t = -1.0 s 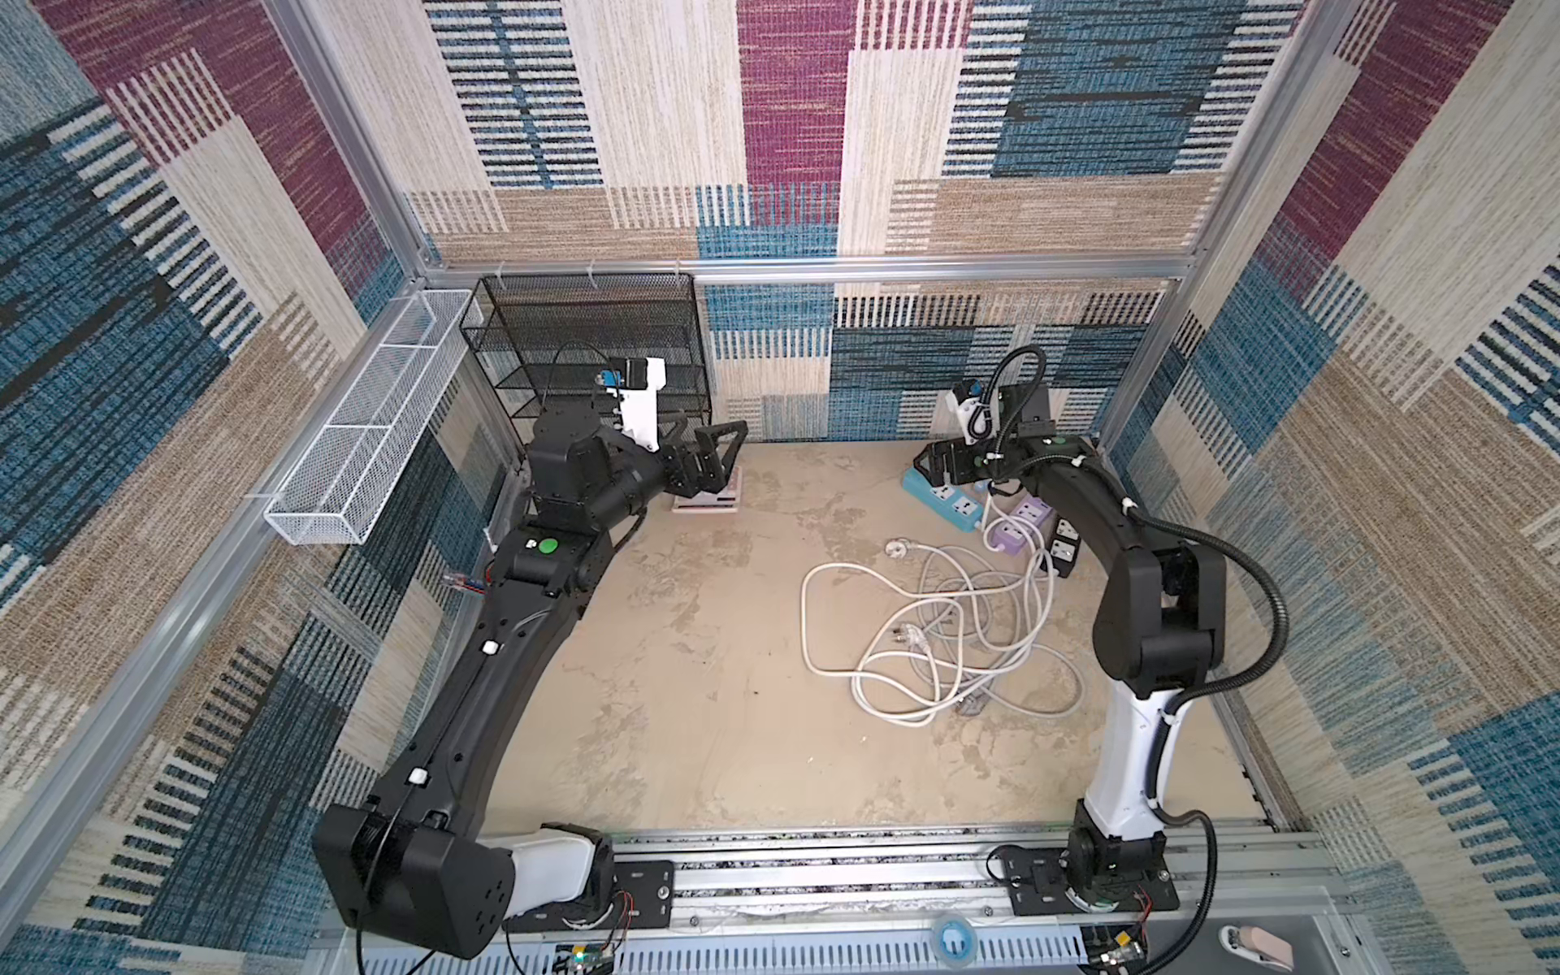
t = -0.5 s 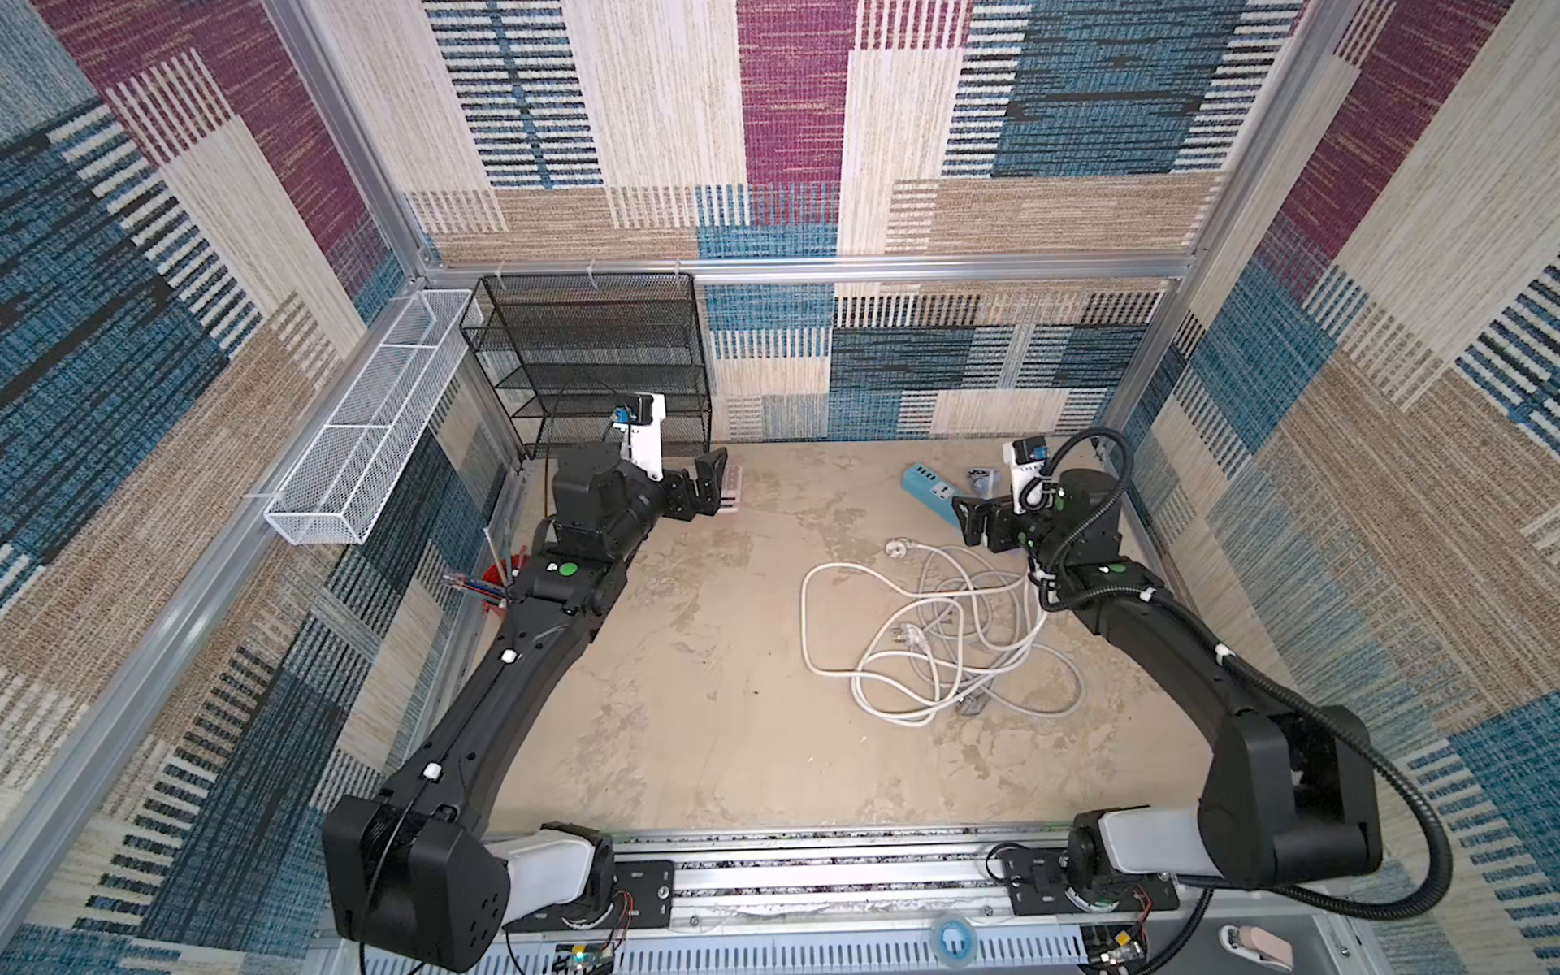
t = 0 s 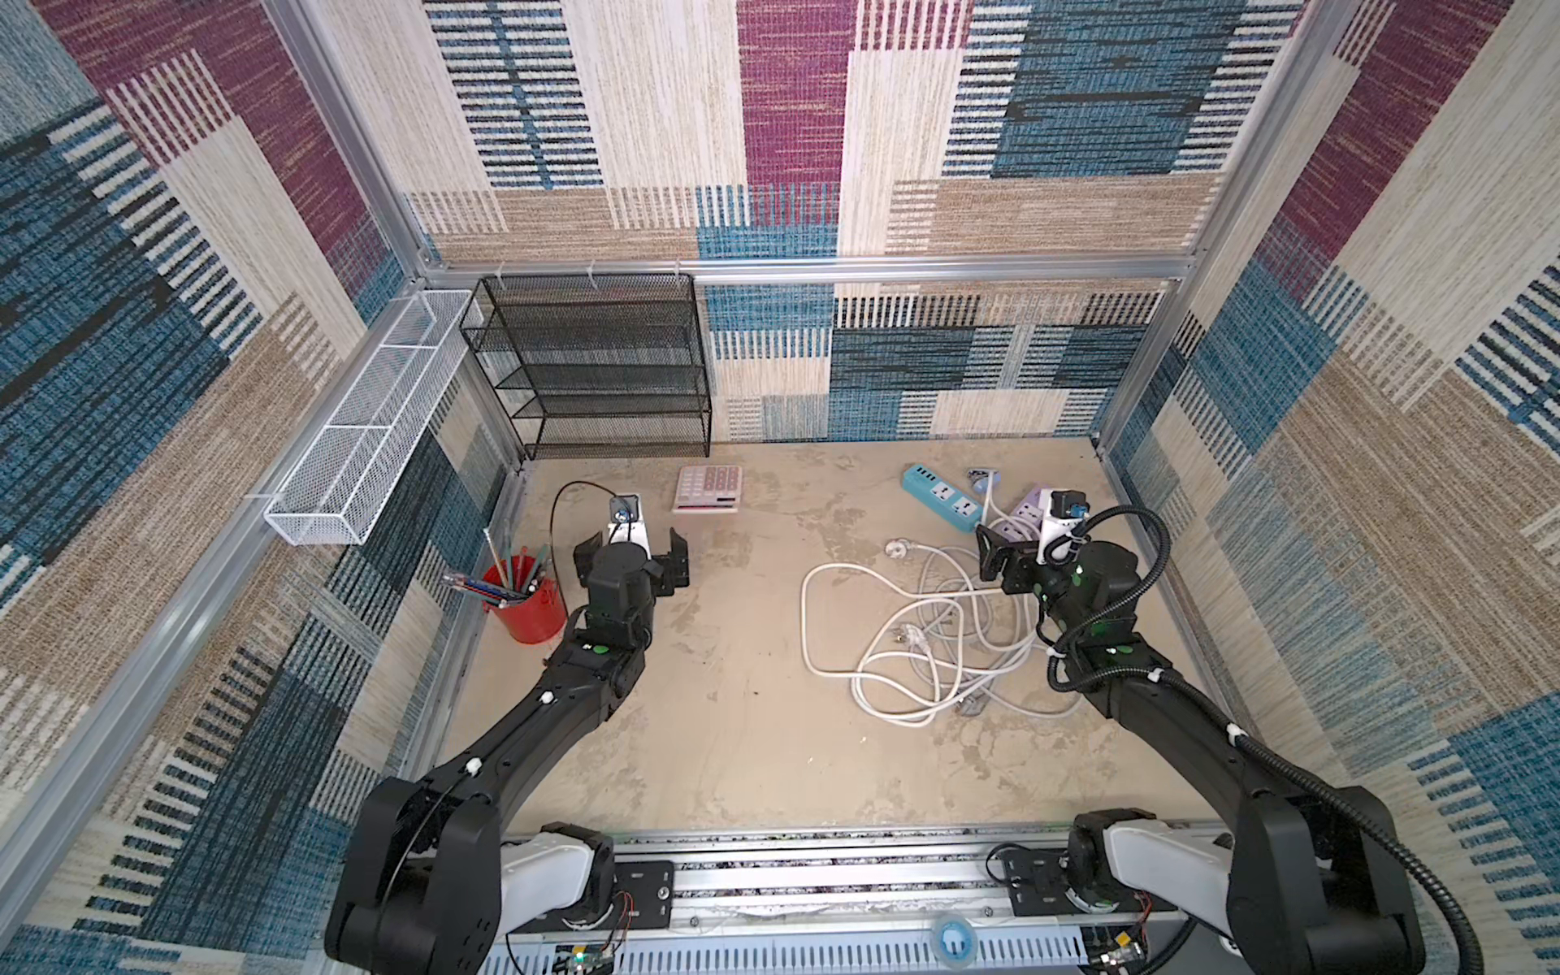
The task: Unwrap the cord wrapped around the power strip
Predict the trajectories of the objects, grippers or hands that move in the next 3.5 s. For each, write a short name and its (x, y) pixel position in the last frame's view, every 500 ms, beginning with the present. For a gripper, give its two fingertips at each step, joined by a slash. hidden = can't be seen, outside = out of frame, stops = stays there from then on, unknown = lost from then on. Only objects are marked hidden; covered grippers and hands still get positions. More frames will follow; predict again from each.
robot's left gripper: (603, 534)/(671, 531) (565, 587)/(628, 577) (579, 572)/(641, 567) (587, 579)/(649, 579) stops
robot's right gripper: (979, 528)/(1038, 525) (980, 529)/(1039, 529) (991, 546)/(1051, 551) (1005, 559)/(1070, 564) (994, 565)/(1058, 562) stops

